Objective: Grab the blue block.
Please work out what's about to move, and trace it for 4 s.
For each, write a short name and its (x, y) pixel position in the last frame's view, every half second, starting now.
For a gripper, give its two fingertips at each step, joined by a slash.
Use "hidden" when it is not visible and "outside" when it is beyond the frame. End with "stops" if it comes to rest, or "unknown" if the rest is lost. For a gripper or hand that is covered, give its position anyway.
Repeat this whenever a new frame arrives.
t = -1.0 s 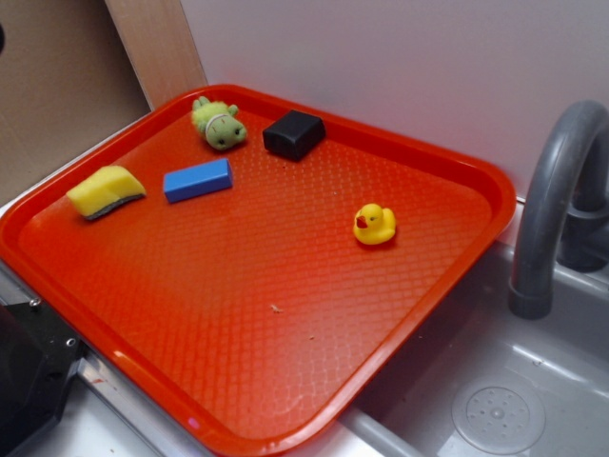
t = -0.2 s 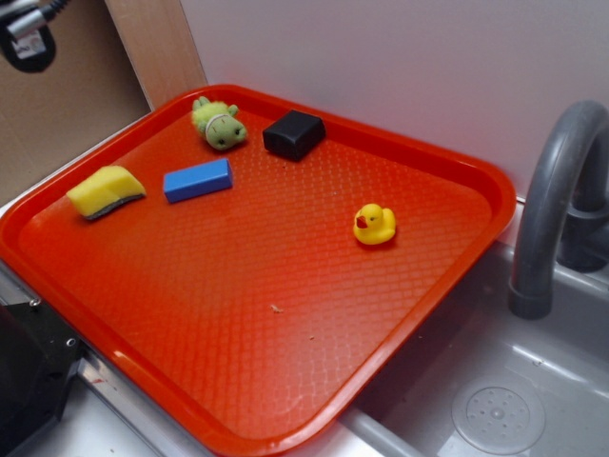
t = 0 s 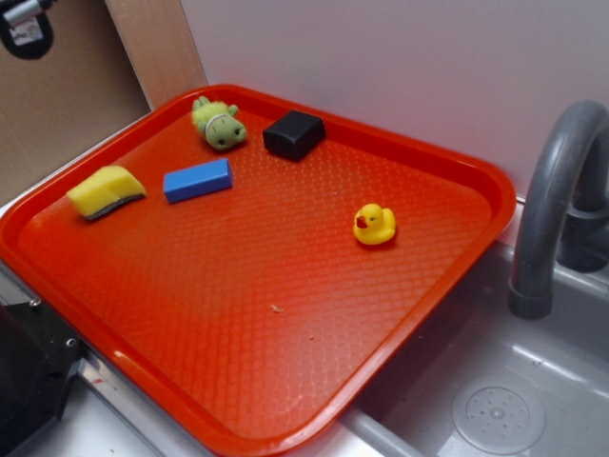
blue block: (198, 181) (198, 181) (198, 181) (198, 181) (198, 181) (198, 181) (197, 184) (195, 188) (168, 157)
black robot gripper: (30, 55)/(21, 11) (77, 83)/(66, 36) (183, 140)/(172, 92) (196, 181)/(202, 134) (175, 196)/(190, 151) (182, 202)/(187, 154) (195, 221)/(195, 173) (195, 220)/(194, 178) (186, 184)/(162, 152)

